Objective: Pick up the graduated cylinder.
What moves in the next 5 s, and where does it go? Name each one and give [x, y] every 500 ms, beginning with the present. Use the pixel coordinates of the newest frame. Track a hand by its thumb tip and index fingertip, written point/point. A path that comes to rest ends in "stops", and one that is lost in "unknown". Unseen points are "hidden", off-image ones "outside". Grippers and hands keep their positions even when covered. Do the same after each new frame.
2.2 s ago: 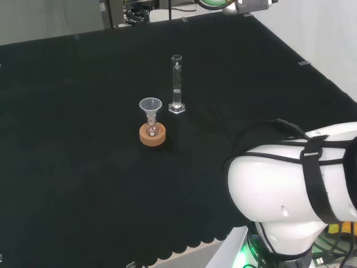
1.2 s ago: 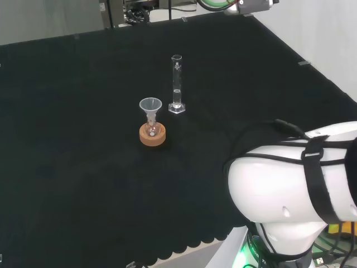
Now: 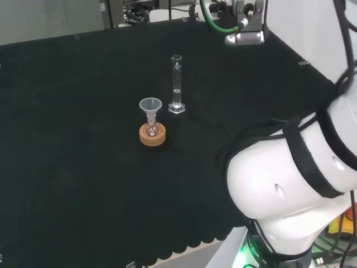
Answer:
white and black robot hand: [191, 11]/[201, 1] [192, 23]/[201, 10] [192, 34]/[202, 18] [193, 45]/[201, 26] [188, 60]/[193, 40] [184, 75]/[186, 54] [182, 84]/[184, 59] [183, 85]/[186, 58] [179, 85]/[182, 58] [177, 86]/[178, 60] [173, 86]/[173, 61]

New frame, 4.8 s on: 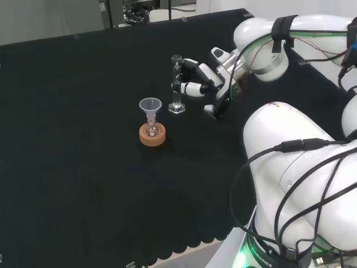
glass graduated cylinder: [177, 85] [177, 85] [177, 85] [177, 85] [177, 85] [177, 85] [177, 84] [178, 83] [180, 79] [185, 78] [190, 78]
white and black robot hand: [175, 86]/[175, 60] [173, 87]/[172, 63] [173, 87]/[171, 65] [173, 87]/[170, 67] [173, 87]/[169, 69] [173, 86]/[168, 70] [173, 85]/[170, 71] [173, 84]/[170, 72] [176, 82]/[171, 70] [181, 79]/[175, 69] [183, 80]/[178, 71]

